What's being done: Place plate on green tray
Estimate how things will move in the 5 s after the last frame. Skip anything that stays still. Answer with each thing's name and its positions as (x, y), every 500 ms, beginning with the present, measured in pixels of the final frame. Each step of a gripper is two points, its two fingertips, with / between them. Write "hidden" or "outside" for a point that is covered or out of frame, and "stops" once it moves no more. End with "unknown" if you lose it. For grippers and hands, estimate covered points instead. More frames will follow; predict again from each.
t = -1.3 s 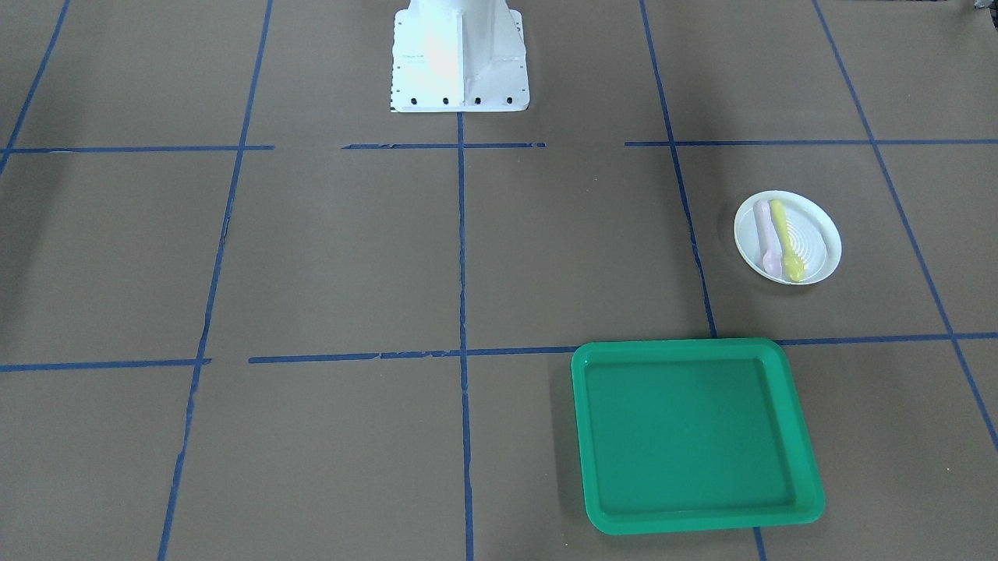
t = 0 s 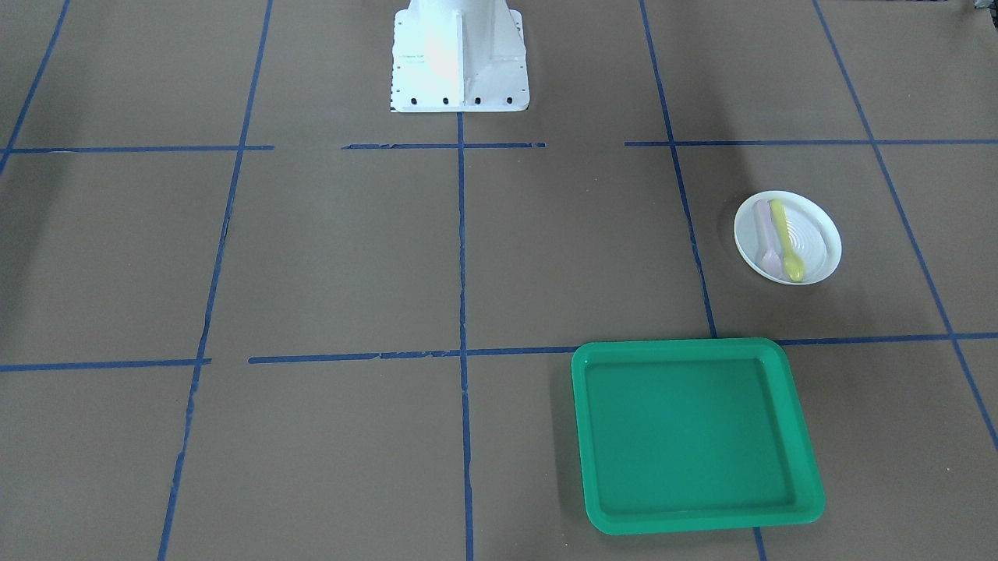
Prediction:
white plate: (788, 237) (788, 237) (788, 237) (788, 237) (788, 237) (788, 237) (772, 238) (752, 255) (721, 324) (690, 392) (672, 430)
yellow spoon: (788, 242) (788, 242) (788, 242) (788, 242) (788, 242) (788, 242) (772, 242) (752, 259) (722, 325) (692, 390) (675, 427)
pink spoon: (767, 238) (767, 238) (767, 238) (767, 238) (767, 238) (767, 238) (752, 244) (732, 265) (704, 335) (675, 405) (660, 444)
robot's left gripper: outside outside/(971, 194) (920, 230)/(877, 230) (875, 240)/(832, 241) (859, 244)/(821, 244) (838, 245)/(827, 245) (815, 236)/(814, 236) (799, 275)/(798, 275) (775, 384)/(774, 385) (725, 399)/(724, 399) (754, 386)/(737, 397)

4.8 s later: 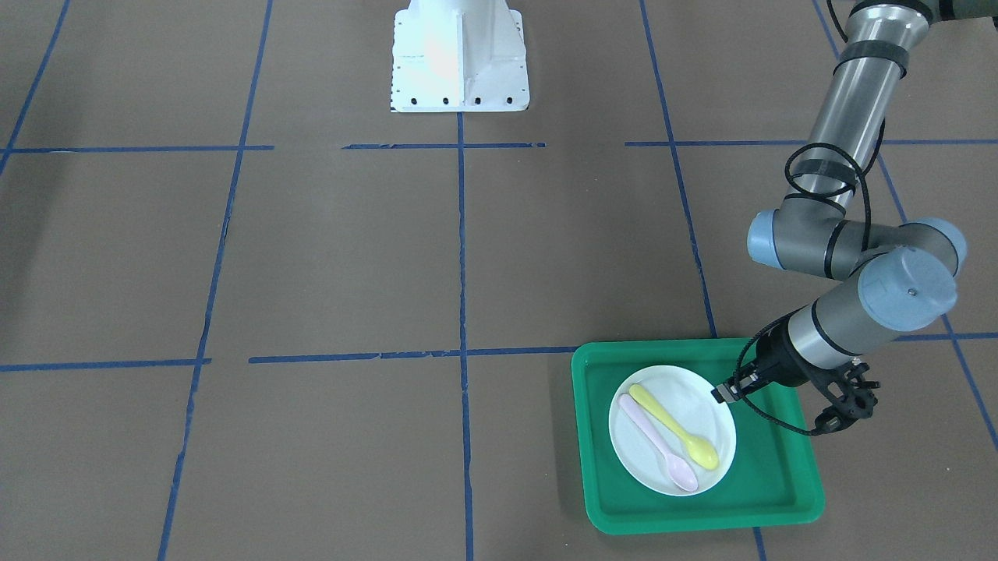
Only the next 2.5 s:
robot's left gripper: (726, 391)/(715, 397) (846, 373)/(811, 388) outside/(965, 347) outside outside outside

